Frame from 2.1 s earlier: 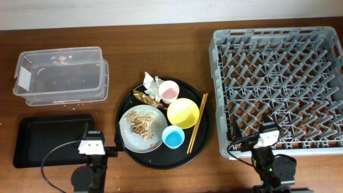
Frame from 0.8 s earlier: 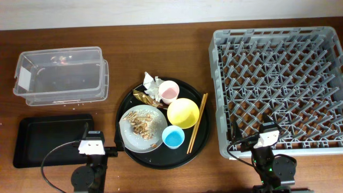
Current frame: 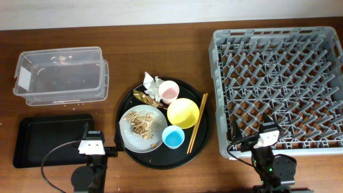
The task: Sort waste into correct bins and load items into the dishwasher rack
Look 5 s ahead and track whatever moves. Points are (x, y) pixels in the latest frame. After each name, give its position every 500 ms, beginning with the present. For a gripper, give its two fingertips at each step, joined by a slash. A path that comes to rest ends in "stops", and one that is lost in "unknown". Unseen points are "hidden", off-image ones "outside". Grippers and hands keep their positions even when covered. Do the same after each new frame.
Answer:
gold snack wrapper: (148, 100) (148, 100) (148, 100) (148, 100) (148, 100) (149, 100) (150, 101) (151, 106) (120, 79) (75, 75) (72, 87)
robot's left gripper: (88, 123)/(117, 123) (133, 126)/(153, 150) (132, 96)/(151, 117) (112, 89)/(141, 93) (118, 83)/(142, 81) (136, 95)/(148, 87) (140, 98)/(146, 93) (140, 102)/(140, 102) (112, 77)/(112, 77) (45, 75)/(55, 58) (119, 64)/(130, 56)

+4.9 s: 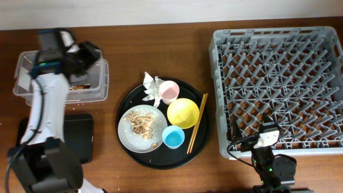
small crumpled white napkin: (151, 83) (151, 83) (152, 86) (150, 89) (146, 90) (142, 88) (139, 87) (128, 84) (106, 79) (89, 75) (89, 73)
large crumpled white napkin: (154, 91) (154, 91) (154, 94) (151, 96) (143, 96) (142, 97) (142, 98) stops
robot's left gripper: (89, 60)/(98, 50) (141, 77)/(153, 74) (146, 92)/(157, 89) (149, 90)/(149, 90) (140, 95)/(140, 95) (133, 98)/(146, 94) (140, 103)/(140, 103) (116, 61)/(116, 61) (51, 60)/(67, 46) (50, 62)/(70, 45) (120, 76)/(135, 71)

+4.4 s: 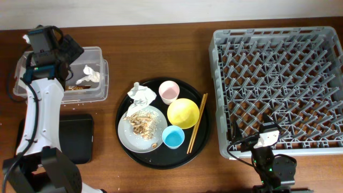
large crumpled white napkin: (141, 98) (141, 100) (141, 101) (140, 90) (111, 63) (80, 69) (72, 80) hidden (72, 79) stops
robot's left gripper: (54, 60)/(73, 43) (111, 69)/(126, 62) (134, 93)/(147, 90) (141, 92)/(141, 92) (91, 49)/(91, 49) (50, 57)/(58, 50) (72, 80)/(92, 64) (111, 97)/(136, 86) (61, 121)/(89, 100) (53, 127)/(80, 104) (53, 127)/(80, 104)
robot's right gripper: (235, 119)/(262, 113) (235, 119)/(262, 113) (235, 119)/(262, 113) (235, 119)/(262, 113) (235, 119)/(262, 113) (235, 119)/(262, 113) (235, 119)/(262, 113) (235, 119)/(262, 113) (235, 119)/(262, 113) (235, 119)/(262, 113) (217, 137)/(225, 124)

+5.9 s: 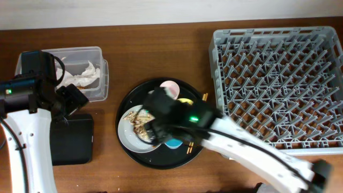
blue cup: (173, 137) (173, 137) (173, 137) (173, 137) (176, 137) (217, 111) (282, 65) (283, 70) (280, 79) (285, 85) (290, 91)
robot's right gripper: (153, 131)/(179, 116) (141, 148)/(165, 134) (156, 140)/(170, 137) (158, 140)/(166, 138) (164, 141)/(165, 141) (215, 87)/(215, 87) (283, 60)/(283, 60) (293, 67)/(292, 67) (291, 76)/(291, 77) (304, 88)/(303, 92) (306, 75)/(307, 76)

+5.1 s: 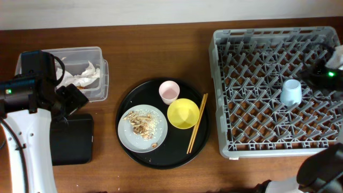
pink cup: (169, 92) (169, 92) (169, 92) (169, 92) (169, 92) (169, 92) (169, 92) (170, 93) (170, 90) (199, 63) (229, 59)
robot's right gripper: (298, 74)/(298, 74) (297, 87)/(297, 87) (295, 77)/(295, 77) (296, 91)/(296, 91) (284, 67)/(300, 76) (167, 97)/(189, 89) (154, 82)/(165, 79) (156, 91)/(165, 90) (161, 94)/(163, 94) (187, 50)/(187, 50) (251, 68)/(251, 68)

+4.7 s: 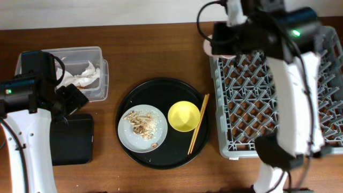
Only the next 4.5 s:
pink cup: (219, 47) (236, 67) (249, 85) (241, 94) (246, 101) (252, 108) (253, 110) (256, 113) (255, 113) (253, 112)
robot's right gripper: (213, 44)/(213, 44) (270, 71)/(270, 71) (255, 81)/(255, 81) (244, 91)/(244, 91) (264, 102)/(268, 108) (251, 89)/(251, 89) (259, 103)/(259, 103) (266, 109)/(266, 109) (213, 92)/(230, 89) (219, 90)/(221, 90)

